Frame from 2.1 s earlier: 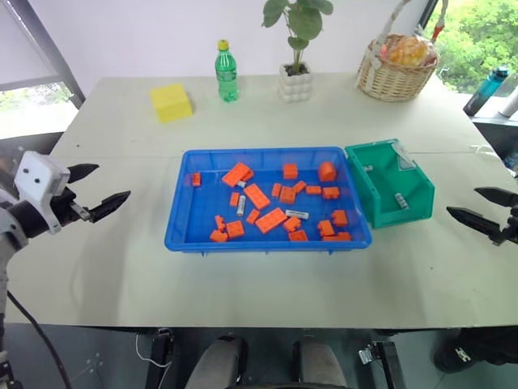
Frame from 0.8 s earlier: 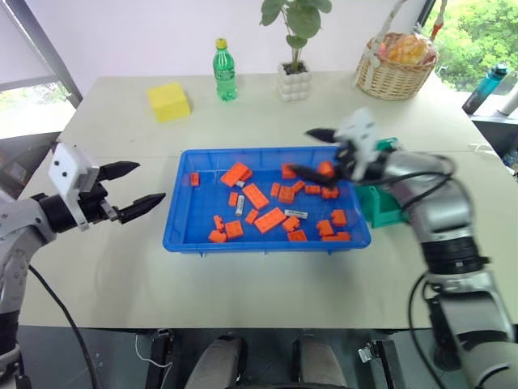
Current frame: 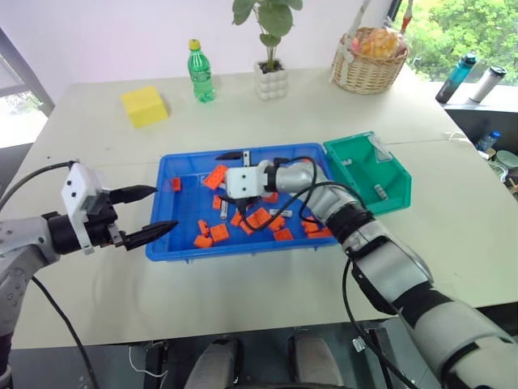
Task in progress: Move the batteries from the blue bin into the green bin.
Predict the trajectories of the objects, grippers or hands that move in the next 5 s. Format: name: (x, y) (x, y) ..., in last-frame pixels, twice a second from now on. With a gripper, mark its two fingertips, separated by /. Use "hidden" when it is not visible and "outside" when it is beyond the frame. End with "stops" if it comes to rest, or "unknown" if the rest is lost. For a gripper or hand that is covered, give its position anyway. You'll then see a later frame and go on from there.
white battery: (221, 186) hidden hidden hidden hidden (212, 185) (212, 185) (208, 186) (200, 191) (194, 196) (189, 201)
long orange brick: (216, 177) (210, 178) (209, 177) (201, 184) (177, 225) stops
left gripper: (158, 190)/(179, 222) (163, 194)/(182, 226) (165, 190)/(184, 223) (166, 185)/(186, 218) (167, 183)/(186, 216) (172, 178)/(191, 211) (176, 178)/(195, 210) (175, 177)/(195, 209) (172, 174)/(192, 206) (167, 177)/(187, 209) (162, 179)/(182, 211)
right gripper: (215, 159)/(217, 197) (203, 165)/(212, 201) (199, 168)/(209, 198) (188, 180)/(197, 205) (171, 190)/(175, 218) (216, 172)/(208, 189) (220, 171)/(212, 193) (207, 173)/(205, 191) (197, 182)/(201, 193) (192, 183)/(192, 195) (186, 183)/(184, 196)

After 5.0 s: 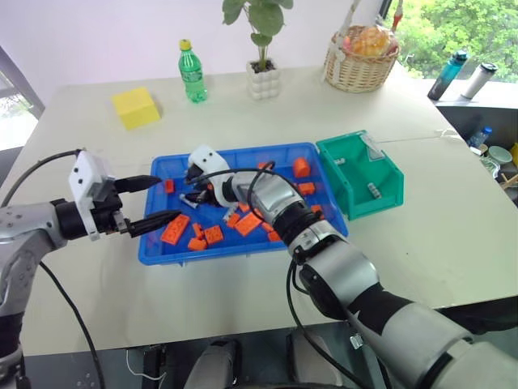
white battery: (189, 201) (187, 203) (191, 199) (230, 162) (312, 176) (378, 188) hidden hidden hidden (380, 188) (380, 188)
white battery: (230, 212) (231, 212) (232, 212) (237, 211) (240, 209) (242, 208) (241, 208) (237, 209) (231, 210) stops
long orange brick: (176, 229) (176, 229) (177, 228) (181, 227) (184, 226) (186, 224) (186, 224) (182, 225) (176, 229) stops
left gripper: (162, 179)/(182, 211) (150, 183)/(171, 215) (152, 180)/(174, 212) (170, 176)/(190, 209) (186, 174)/(198, 211) (198, 172)/(204, 214) (197, 175)/(203, 217) (195, 177)/(204, 219) (188, 169)/(199, 212) (187, 165)/(200, 206) (186, 163)/(200, 204)
right gripper: (186, 183)/(184, 196) (182, 192)/(184, 206) (189, 195)/(191, 204) (233, 161)/(231, 168) (325, 168)/(312, 174) (376, 165)/(356, 176) (275, 141)/(267, 170) (231, 172)/(247, 206) (226, 186)/(242, 218) (226, 200)/(238, 226) (226, 215)/(236, 229)

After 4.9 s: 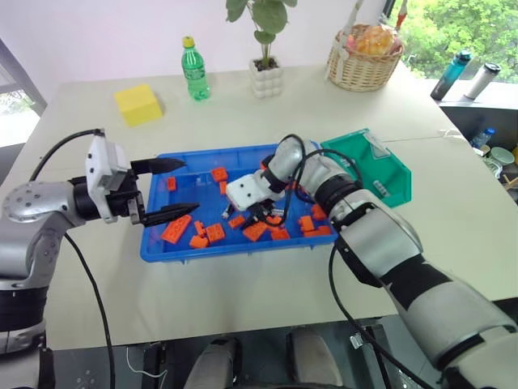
white battery: (380, 188) (380, 188) (380, 188) (380, 188) (380, 188) (380, 188) (391, 192) (394, 193) hidden hidden hidden
white battery: (228, 210) (228, 210) (228, 209) (226, 208) (226, 209) (224, 210) (294, 149) (352, 160) hidden (363, 166) (363, 166)
white battery: (278, 212) (278, 212) (278, 212) (278, 212) (278, 212) (278, 212) (286, 212) (288, 212) (288, 212) (288, 210) (289, 207)
long orange brick: (176, 229) (176, 229) (176, 229) (176, 229) (176, 229) (176, 229) (186, 224) stops
left gripper: (186, 163)/(200, 204) (186, 162)/(200, 203) (185, 160)/(199, 202) (184, 159)/(199, 200) (184, 158)/(199, 199) (184, 158)/(199, 199) (186, 159)/(200, 200) (197, 157)/(210, 197) (200, 160)/(212, 199) (194, 160)/(207, 202) (194, 160)/(208, 202)
right gripper: (225, 213)/(240, 229) (226, 213)/(239, 224) (227, 210)/(242, 217) (228, 209)/(245, 219) (227, 208)/(247, 220) (227, 206)/(231, 213) (295, 149)/(294, 157) (378, 153)/(359, 165) (325, 166)/(314, 191) (296, 188)/(287, 213) (289, 201)/(289, 209)

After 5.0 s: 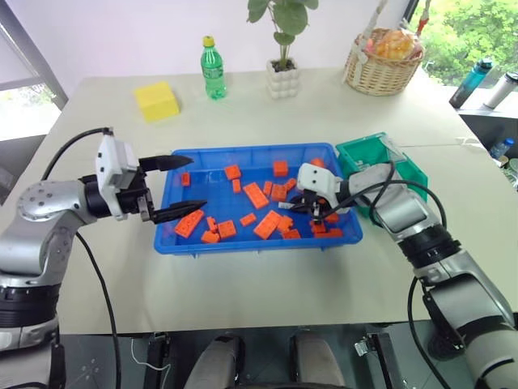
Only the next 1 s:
white battery: (289, 207) (373, 136) (386, 187)
right gripper: (289, 201)/(289, 209) (376, 135)/(371, 141) (397, 156)/(375, 174)

